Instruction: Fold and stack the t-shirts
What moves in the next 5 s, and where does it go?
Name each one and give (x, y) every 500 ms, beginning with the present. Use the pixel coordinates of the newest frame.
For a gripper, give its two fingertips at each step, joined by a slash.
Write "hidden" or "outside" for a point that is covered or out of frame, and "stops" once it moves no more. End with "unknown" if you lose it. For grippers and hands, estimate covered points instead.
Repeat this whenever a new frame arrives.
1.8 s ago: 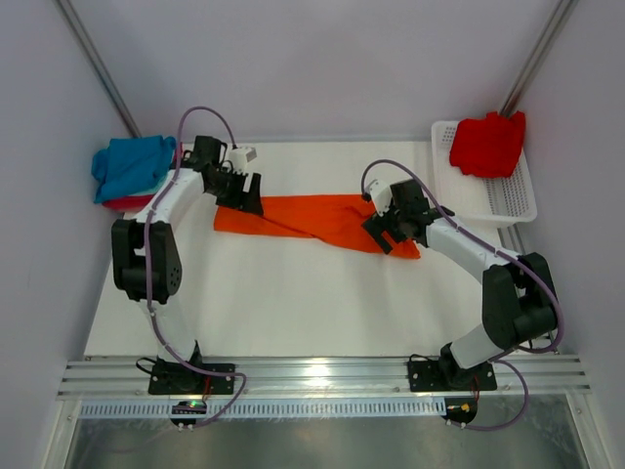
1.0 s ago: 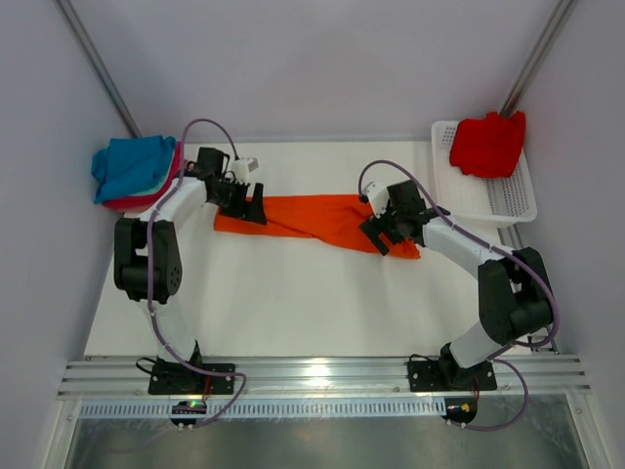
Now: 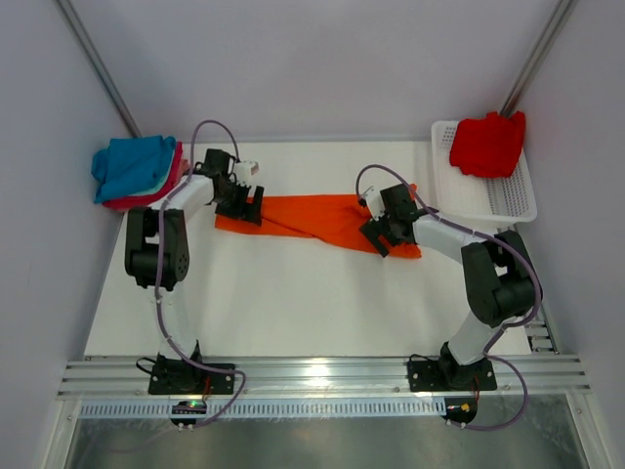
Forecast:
robot's left gripper: (239, 218)/(261, 224) (235, 212)/(256, 218) (222, 234)/(242, 241) (217, 231)/(239, 240) (238, 207)/(258, 212) (237, 212)/(257, 218) (220, 234)/(241, 243) (213, 252)/(234, 264) (207, 232)/(234, 246) (212, 178)/(243, 188) (216, 184)/(246, 192)
robot's right gripper: (382, 247)/(404, 226) (395, 240)/(419, 220) (412, 238)/(436, 218) (417, 218)/(444, 200) (387, 213)/(412, 195) (381, 225)/(404, 206) (386, 223)/(410, 205) (389, 221)/(414, 204) (388, 219)/(414, 201) (386, 198)/(416, 180) (398, 181)/(433, 168)

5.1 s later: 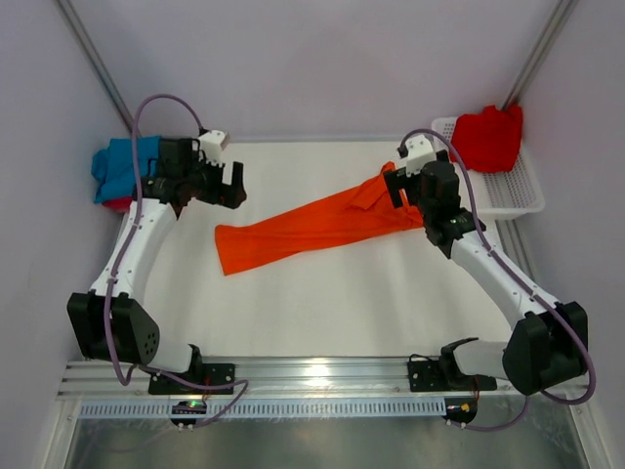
robot's left gripper: (216, 187)/(246, 196) (184, 193)/(219, 199) (223, 206)/(253, 211) (270, 180)/(293, 196) (271, 187)/(295, 203) (266, 184)/(292, 201) (262, 180)/(287, 198) stops
robot's right gripper: (397, 184)/(432, 171) (406, 186)/(439, 173) (397, 190)/(429, 175) (367, 189)/(392, 171) (364, 180)/(387, 161) (375, 190)/(397, 171) (366, 213)/(380, 193) (367, 205)/(380, 184) (364, 215)/(375, 194) (357, 217)/(368, 195) (358, 213)/(368, 193)

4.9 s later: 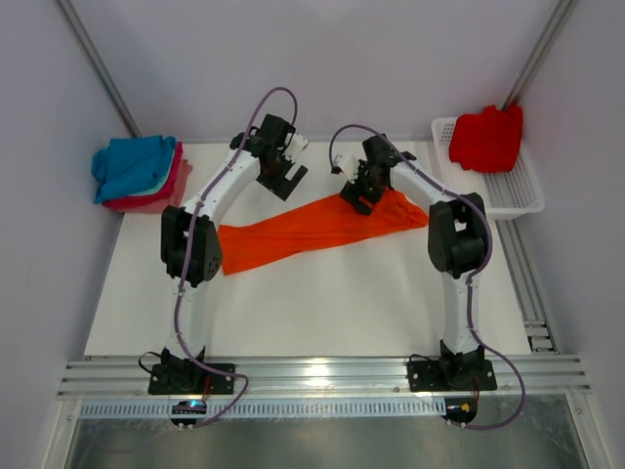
robot's left gripper: (259, 179)/(284, 197) (259, 179)/(284, 197) (260, 179)/(285, 197) (221, 188)/(249, 197) (220, 232)/(243, 240) (226, 235)/(249, 239) (224, 225)/(246, 232) (226, 225)/(249, 232) (232, 218)/(254, 223) (240, 221)/(243, 222) (235, 213)/(242, 215)
robot's right gripper: (358, 213)/(368, 192) (359, 212)/(368, 195) (363, 206)/(365, 202) (364, 201)/(364, 201) (365, 197)/(365, 197) (369, 189)/(369, 189) (375, 182)/(375, 182) stops

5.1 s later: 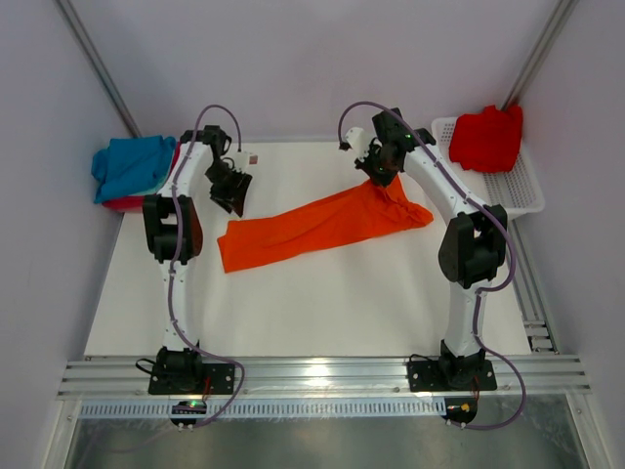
orange t-shirt: (329, 219) (329, 219) (329, 219) (329, 219) (329, 218) (328, 218) (326, 217) (332, 219) (338, 223) (346, 230) (349, 235)
robot's left gripper: (233, 213)/(243, 216) (227, 213)/(245, 219) (225, 222)/(242, 226) (225, 226)/(241, 229) (237, 229)/(237, 229) (239, 213)/(239, 213) (236, 206)/(236, 206) (252, 204)/(252, 204) (252, 230)/(252, 230) (272, 226)/(272, 226) (275, 247)/(275, 247)
robot's right gripper: (375, 183)/(375, 183) (375, 183)/(375, 183) (375, 183)/(375, 183) (375, 183)/(375, 183) (375, 183)/(375, 183) (378, 193)/(378, 193) (383, 208)/(383, 208) (392, 239)/(392, 239) (394, 250)/(394, 250) (412, 270)/(412, 270) (412, 280)/(412, 280)

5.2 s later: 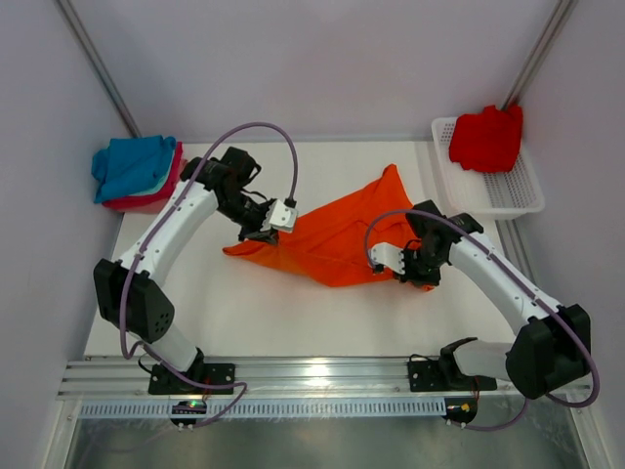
orange t-shirt: (350, 237) (354, 243) (357, 247) (357, 247) (357, 249) (342, 259) stops
robot's left gripper: (279, 245)/(279, 245) (287, 254)/(287, 254) (288, 254)/(288, 254) (288, 255)/(288, 255) (304, 246)/(286, 276) (289, 234)/(282, 272) (285, 206)/(300, 221) (274, 227)/(286, 238) (290, 234)/(300, 242) (280, 241)/(295, 251) (269, 241)/(287, 252)
robot's right gripper: (415, 285)/(415, 285) (428, 311)/(416, 277) (372, 226)/(388, 201) (363, 221)/(382, 201) (363, 220)/(382, 201) (363, 220)/(383, 201) (364, 221)/(384, 202) (366, 223)/(387, 204) (366, 221)/(387, 202) (367, 219)/(390, 201) (372, 217)/(394, 199)

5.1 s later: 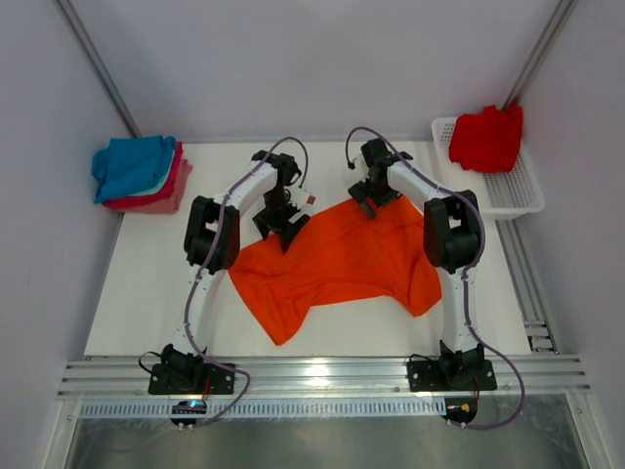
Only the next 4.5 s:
orange t-shirt: (342, 259) (342, 258) (341, 255) (339, 250) (339, 243) stops
robot's left gripper: (267, 240)/(285, 252) (245, 229)/(262, 248) (239, 226)/(255, 247) (239, 213)/(254, 236) (249, 177)/(266, 201) (260, 165)/(279, 187) (224, 148)/(254, 161) (243, 203)/(269, 212) (252, 207)/(276, 215) (254, 213)/(275, 222)
robot's right gripper: (373, 216)/(396, 199) (378, 215)/(401, 198) (378, 215)/(401, 198) (380, 214)/(403, 196) (381, 213)/(405, 195) (381, 213)/(405, 196) (381, 194)/(406, 177) (381, 200)/(405, 183) stops

